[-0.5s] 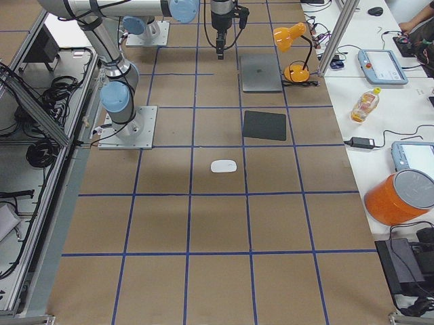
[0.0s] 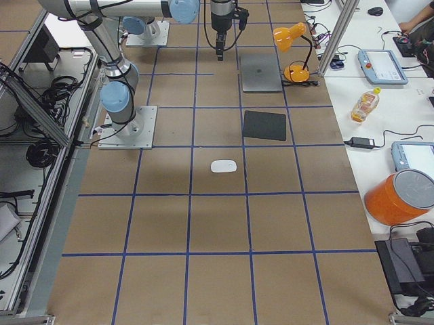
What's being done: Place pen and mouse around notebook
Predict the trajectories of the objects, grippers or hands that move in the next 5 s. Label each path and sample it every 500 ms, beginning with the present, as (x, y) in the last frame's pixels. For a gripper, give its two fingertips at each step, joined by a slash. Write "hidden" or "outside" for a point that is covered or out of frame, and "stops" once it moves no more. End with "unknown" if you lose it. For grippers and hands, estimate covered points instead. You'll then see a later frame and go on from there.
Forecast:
pink pen: hidden hidden hidden (220, 12) (220, 12) (220, 12) (220, 10) (222, 4) (223, 5) (222, 27) (222, 48)
left gripper: (220, 61)/(220, 56) (217, 89)/(217, 83) (213, 116)/(214, 110) (210, 143)/(210, 136) (214, 156)/(214, 148) (217, 168)/(218, 160) (221, 175)/(221, 167) (224, 174)/(224, 165) stops

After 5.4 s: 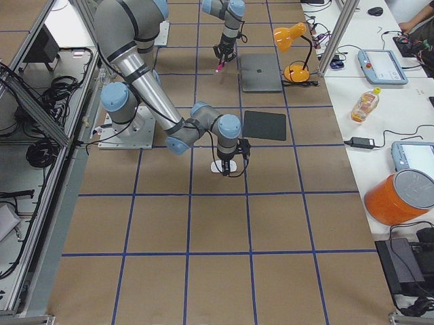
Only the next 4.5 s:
white computer mouse: (224, 166) (225, 166) (227, 164) (242, 153) (253, 142) (263, 130) (270, 123) stops
pink pen: (221, 64) (220, 69) (219, 74) stops
left gripper: (225, 175)/(225, 165) (226, 175)/(226, 164) (229, 173)/(229, 163) (243, 161)/(243, 152) (254, 149)/(254, 140) (265, 136)/(264, 128) (271, 128)/(271, 120) (272, 127)/(271, 119) (268, 121)/(268, 113) (252, 96)/(252, 90)
right gripper: (220, 63)/(224, 64) (219, 65)/(227, 68) (219, 64)/(231, 67) (227, 35)/(239, 41) outside outside outside outside outside outside

